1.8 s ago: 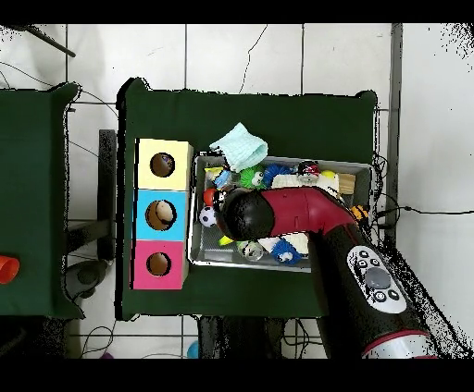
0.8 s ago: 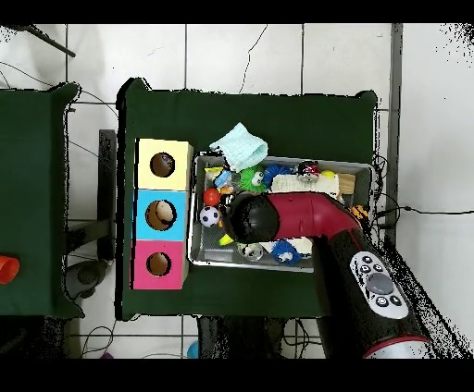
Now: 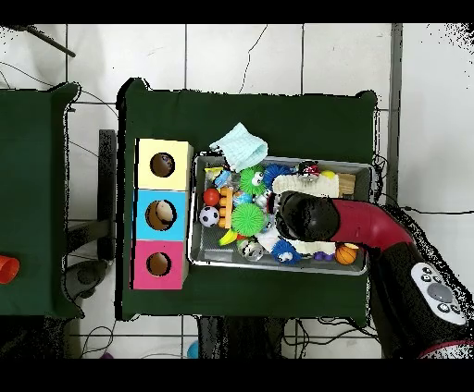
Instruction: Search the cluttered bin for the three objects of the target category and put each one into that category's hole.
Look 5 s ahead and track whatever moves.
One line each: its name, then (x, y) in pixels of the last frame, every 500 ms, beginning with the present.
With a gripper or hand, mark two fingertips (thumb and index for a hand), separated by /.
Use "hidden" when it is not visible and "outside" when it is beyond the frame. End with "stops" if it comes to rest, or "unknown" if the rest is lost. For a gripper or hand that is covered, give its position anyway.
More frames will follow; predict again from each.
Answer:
cream cloth: (305, 213) (305, 213) (305, 213) (305, 213) (305, 213) (305, 213) (304, 212) (304, 211) (302, 206) (284, 198) (256, 190)
gripper: (275, 199)/(288, 200) (292, 189)/(306, 192) (300, 182)/(313, 185) (302, 180)/(315, 183) (297, 182)/(310, 184) (291, 178)/(303, 179) (298, 178)/(299, 178) (299, 178)/(299, 178) (299, 180)/(299, 180) (294, 174)/(294, 174) (263, 166)/(263, 166)

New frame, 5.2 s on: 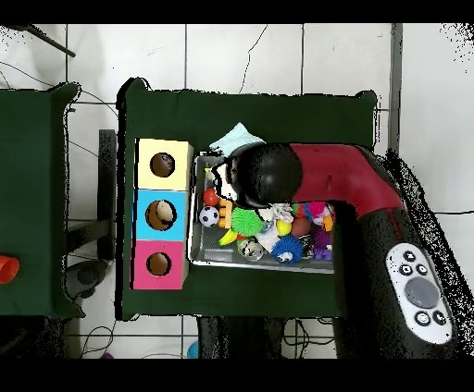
cream cloth: (241, 188) (220, 189) (218, 202) stops
gripper: (250, 168)/(250, 168) (221, 174)/(221, 174) (207, 177)/(225, 177) (224, 176)/(241, 177) (275, 172)/(292, 176) (291, 172)/(307, 175) (285, 174)/(301, 176) (284, 191)/(300, 193) (281, 201)/(296, 202) (271, 204)/(286, 204) (261, 210)/(275, 209)

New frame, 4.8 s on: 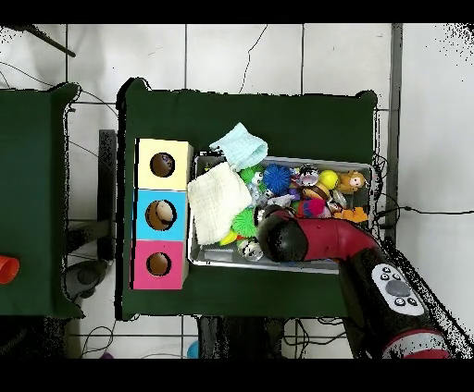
white patterned cloth: (274, 223) (274, 223) (277, 221) (278, 220) (279, 216) (281, 205) (272, 196) (253, 186) (227, 174) (207, 164) (199, 157)
green spiky ball: (248, 220) (248, 220) (248, 220) (248, 220) (248, 220) (253, 224) hidden hidden (256, 226) hidden hidden
human hand: outside outside (6, 157)/(7, 173) outside outside (1, 277)/(2, 291) outside outside outside outside outside
gripper: (264, 207)/(278, 207) (263, 211)/(277, 211) (273, 210)/(286, 211) (280, 210)/(280, 210) (278, 206)/(278, 206) (281, 203)/(281, 203) (271, 203)/(271, 203) (249, 193)/(249, 193) (220, 183)/(220, 183) (200, 175)/(200, 175) (190, 167)/(190, 167)

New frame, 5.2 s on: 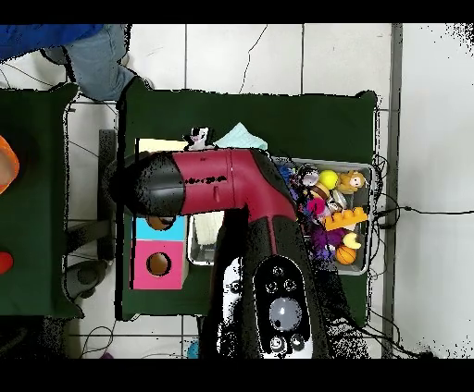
white patterned cloth: (197, 154) (200, 158) (198, 161) (184, 157) (174, 148) (174, 141) (176, 136) (178, 133) (181, 138) (183, 150) (179, 152)
human hand: outside (2, 194)/(10, 211) outside outside outside outside (0, 133)/(2, 141) (4, 130)/(8, 145) (1, 133)/(10, 141) (14, 143)/(24, 158) outside
gripper: (190, 165)/(190, 165) (192, 168)/(192, 168) (192, 171)/(192, 171) (179, 167)/(179, 167) (163, 156)/(163, 156) (164, 151)/(164, 151) (167, 144)/(167, 144) (171, 140)/(171, 140) (175, 145)/(175, 145) (179, 158)/(179, 158) (172, 160)/(172, 160)

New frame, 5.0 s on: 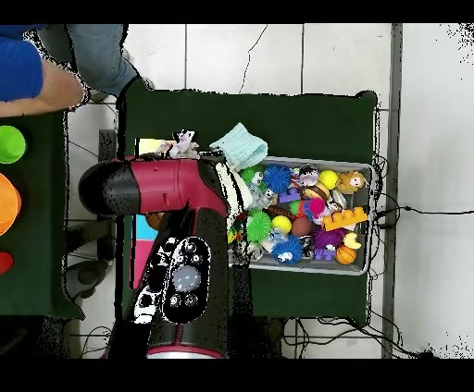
white patterned cloth: (179, 152) (173, 151) (173, 151) (175, 154) (175, 157) (176, 160) (175, 160) (170, 161) (167, 162) stops

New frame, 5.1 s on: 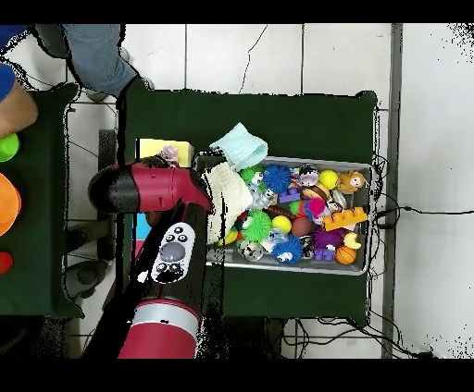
white patterned cloth: (167, 159) (167, 158) (165, 153) (162, 146) stops
gripper: (167, 160)/(170, 160) (169, 160)/(169, 160) (167, 163)/(167, 163) (155, 158)/(171, 159) (154, 155)/(170, 157) (154, 155)/(170, 156) (161, 154)/(168, 155) (165, 154)/(165, 154) (157, 154)/(173, 155) stops

